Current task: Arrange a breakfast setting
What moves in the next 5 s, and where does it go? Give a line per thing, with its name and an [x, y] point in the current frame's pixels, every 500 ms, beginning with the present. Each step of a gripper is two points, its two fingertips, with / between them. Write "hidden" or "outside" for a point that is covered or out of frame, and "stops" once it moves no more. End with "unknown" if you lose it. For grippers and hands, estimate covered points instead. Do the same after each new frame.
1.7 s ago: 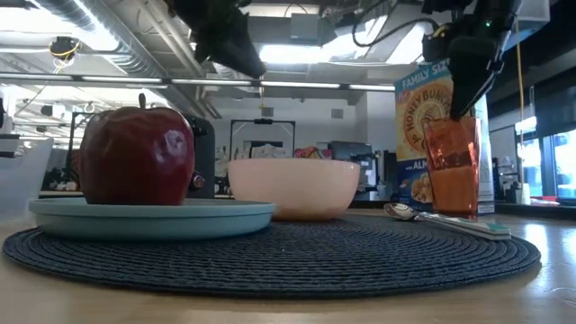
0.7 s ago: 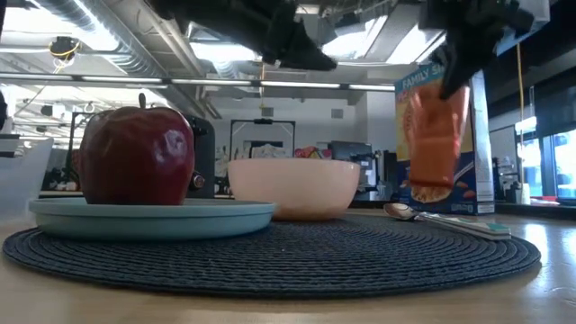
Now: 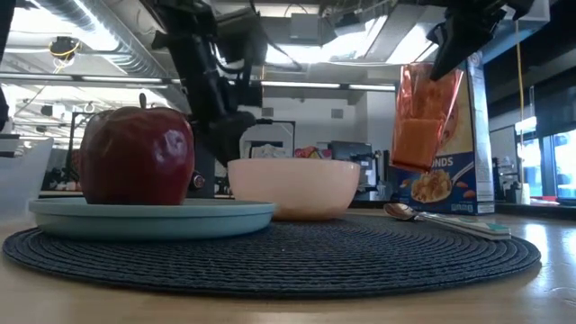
orange translucent cup: [423, 117] [423, 118] [411, 107] [381, 89] [350, 73] [336, 72] [322, 71] [310, 73] [306, 89] [307, 98] [282, 109]
pink bowl: [293, 188] [337, 187] [350, 187] stops
robot's left gripper: [231, 168]/[237, 172] [265, 176]/[270, 176] [260, 165]/[259, 163] [318, 7]/[319, 7] outside/[341, 6] [329, 22]/[320, 29] [318, 12]/[317, 12] [312, 29]/[315, 28] [298, 52]/[300, 52] [295, 56]/[296, 56] [282, 67]/[282, 67]
robot's right gripper: [433, 79]/[433, 79] [433, 79]/[433, 79] [424, 67]/[424, 67] [402, 43]/[401, 43] [384, 27]/[384, 27] [368, 39]/[367, 39] [350, 44]/[350, 44] [338, 45]/[337, 45] [324, 72]/[324, 71] [322, 70]/[321, 69] [325, 72]/[320, 67]

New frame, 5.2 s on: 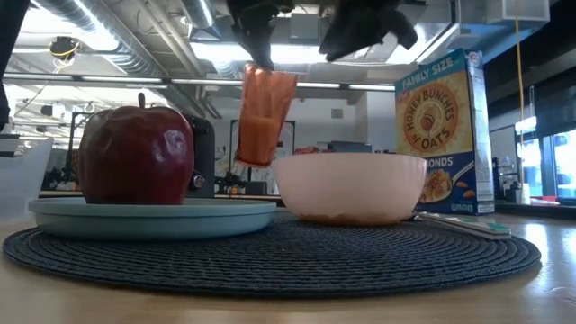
orange translucent cup: [264, 115] [260, 143] [258, 152] [256, 148] [251, 145] [241, 144] [233, 142] stops
pink bowl: [350, 187] [350, 187] [354, 187] [359, 187] stops
light teal plate: [153, 219] [153, 219] [147, 222] [137, 228] [129, 232] [127, 233] [127, 233] [127, 233] [127, 233] [127, 233] [133, 233]
red apple: [137, 159] [137, 159] [130, 156] [118, 151] [108, 147] [104, 145] [104, 145] [104, 145] [104, 145] [104, 145] [110, 146]
dark round woven placemat: [273, 252] [273, 252] [277, 257] [284, 266] [288, 273] stops
spoon with teal and white handle: [447, 221] [447, 221] [457, 223] [474, 225] [484, 227] stops
robot's left gripper: [272, 74]/[272, 74] [269, 118]/[269, 118] [270, 96]/[270, 96] [267, 122]/[267, 122] [259, 127]/[259, 127] [255, 112]/[255, 111] [231, 117]/[233, 113] [220, 67]/[223, 60] outside outside outside
robot's right gripper: [328, 63]/[323, 58] [380, 12]/[376, 14] [391, 13]/[388, 15] [393, 30]/[389, 32] [389, 26]/[385, 28] [388, 25]/[385, 27] [388, 25]/[384, 27] [389, 29]/[386, 31] [424, 62]/[419, 68] [421, 64]/[417, 70] [422, 70]/[419, 76]

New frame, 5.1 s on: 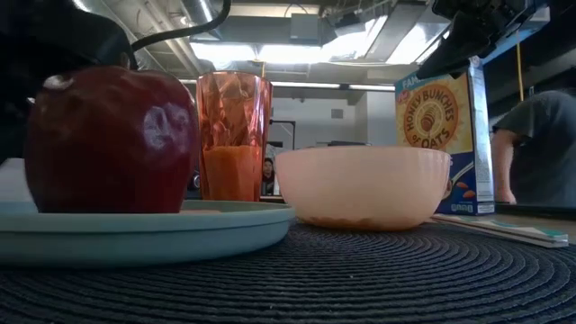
light teal plate: [134, 233] [169, 232] [176, 231] stops
red apple: [112, 146] [144, 150] [150, 150] stops
robot's left gripper: outside [20, 225]/outside [103, 102]/[94, 95] [210, 9]/[211, 5] [242, 15]/[241, 9] [180, 43]/[178, 37] [160, 61]/[157, 56] [152, 82]/[148, 78] [153, 86]/[149, 81] [153, 86]/[149, 82] [152, 102]/[149, 99]
robot's right gripper: [421, 71]/[418, 76] [421, 70]/[417, 76] [428, 5]/[422, 15] outside outside outside [471, 9]/[470, 9] [468, 26]/[468, 26] [462, 52]/[462, 52] [454, 87]/[454, 87] [450, 92]/[450, 92]

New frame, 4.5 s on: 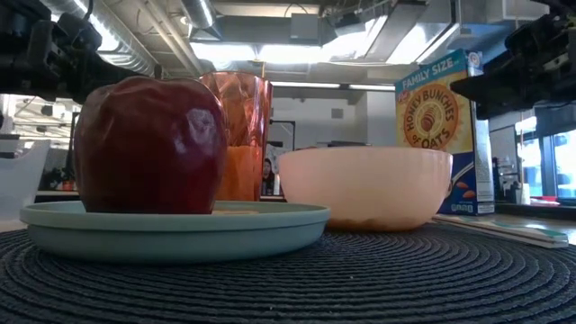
robot's left gripper: [153, 86]/[149, 82] [152, 102]/[149, 99] [141, 76]/[141, 75] [143, 66]/[143, 66] [139, 60]/[139, 60] [141, 73]/[141, 73] stops
robot's right gripper: [454, 87]/[454, 87] [450, 92]/[450, 92] [448, 105]/[448, 105] [447, 97]/[447, 97] [449, 76]/[449, 76] [453, 69]/[453, 69] [456, 71]/[456, 71] [456, 82]/[456, 82] stops

